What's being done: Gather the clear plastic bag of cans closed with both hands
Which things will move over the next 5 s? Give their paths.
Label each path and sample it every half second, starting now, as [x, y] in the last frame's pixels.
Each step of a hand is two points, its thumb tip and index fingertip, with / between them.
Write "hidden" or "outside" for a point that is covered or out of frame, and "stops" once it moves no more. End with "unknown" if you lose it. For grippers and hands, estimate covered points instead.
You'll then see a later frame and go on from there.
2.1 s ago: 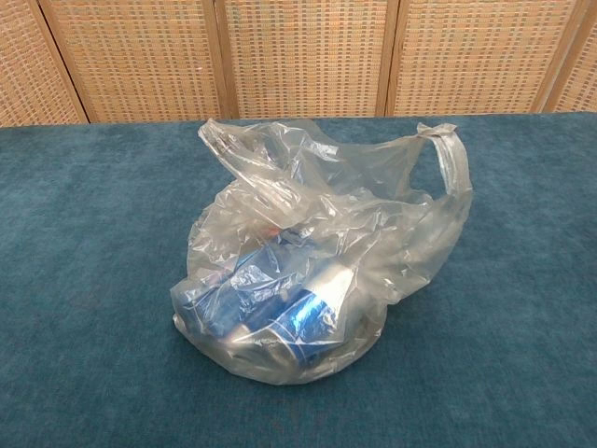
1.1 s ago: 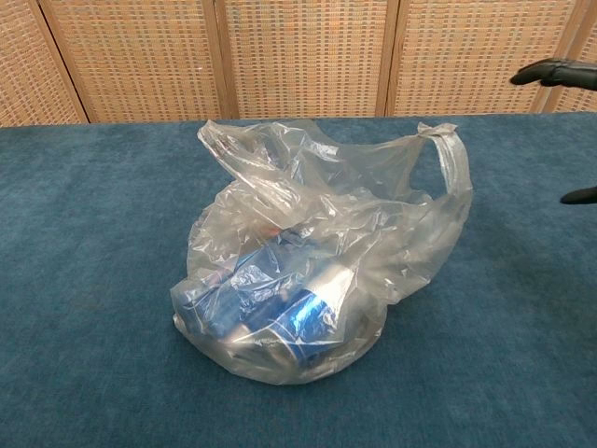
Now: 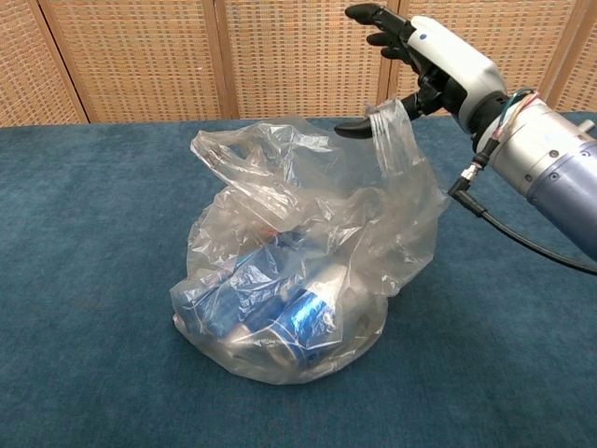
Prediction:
clear plastic bag of cans: [307, 245] [307, 234] [308, 232] [310, 232] [312, 232] [313, 233] [315, 233] [320, 232] [323, 227] stops
left robot hand: outside outside outside [0, 33]/[55, 74] [102, 81]/[156, 119] [160, 87]/[205, 139] [191, 89]/[231, 145] [238, 80]/[272, 127] [259, 71]/[299, 94] [257, 49]/[289, 73] [271, 51]/[301, 73]
right robot hand: [335, 129]/[346, 12] [351, 66]/[357, 1] [392, 45]/[369, 1] [398, 47]/[365, 4] [408, 47]/[373, 6] [414, 52]/[378, 12] [421, 54]/[384, 16] [434, 51]/[394, 13] [447, 40]/[406, 2] [447, 44]/[405, 6] [449, 50]/[406, 12]

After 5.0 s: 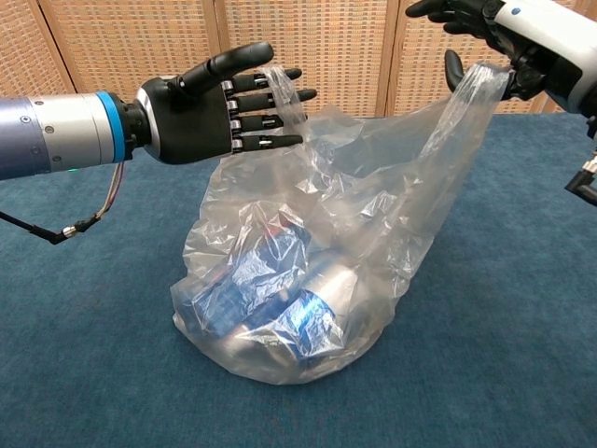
left robot hand: [272, 51]/[301, 73] [256, 87]/[283, 77] [222, 106]/[262, 86] [168, 134]/[242, 102] [102, 163]/[221, 116] [77, 183]/[206, 111] [162, 160]/[252, 85] [224, 96]/[297, 66] [265, 13]/[332, 62] [320, 13]/[362, 63] [269, 39]/[244, 43]
right robot hand: [450, 50]/[406, 12] [454, 49]/[412, 11] [455, 51]/[412, 13] [452, 56]/[409, 11] [448, 60]/[406, 4] [450, 55]/[407, 13] [454, 50]/[409, 12] [454, 55]/[409, 16] [461, 53]/[413, 16] [465, 44]/[416, 6] [472, 43]/[424, 6]

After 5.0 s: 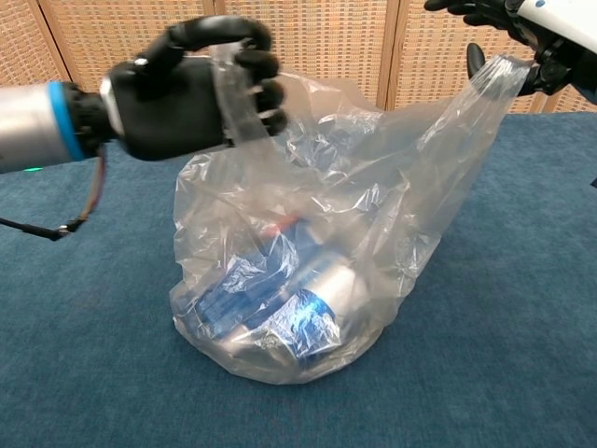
clear plastic bag of cans: [321, 219] [323, 222] [319, 214] [307, 206] [294, 198] [287, 198] [284, 197] stops
left robot hand: [269, 39]/[244, 43] [199, 47]/[298, 73] [216, 30]/[318, 56] [198, 0]/[313, 16] [173, 0]/[314, 0] [202, 8]/[330, 2] [238, 33]/[348, 2] [263, 73]/[360, 3] [297, 117]/[388, 10] [330, 147]/[412, 19] [354, 141]/[424, 7]
right robot hand: [472, 43]/[424, 6] [466, 46]/[418, 8] [444, 14]/[402, 0] [381, 0]/[350, 0] outside outside outside outside outside outside outside

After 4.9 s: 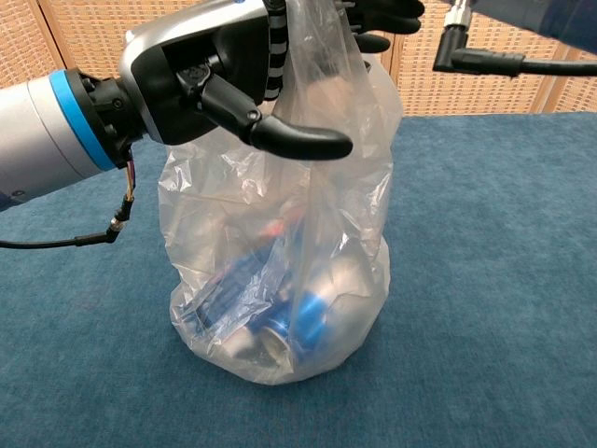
clear plastic bag of cans: [282, 197] [283, 197] [287, 196] [292, 194] [295, 192] [297, 189] [296, 188] [298, 188] [295, 183] [283, 171] [266, 158]
left robot hand: [352, 147]/[424, 9] [370, 136]/[432, 6] [402, 146]/[457, 14] [432, 134]/[474, 14] [447, 108]/[467, 11] [442, 88]/[451, 5] [426, 50]/[438, 0] [408, 7]/[420, 0] [380, 0]/[403, 0] [368, 0]/[392, 0] outside
right robot hand: outside outside outside outside [221, 19]/[233, 0] [252, 19]/[266, 0] [333, 21]/[345, 0] [446, 49]/[443, 0] [542, 45]/[532, 0] outside outside

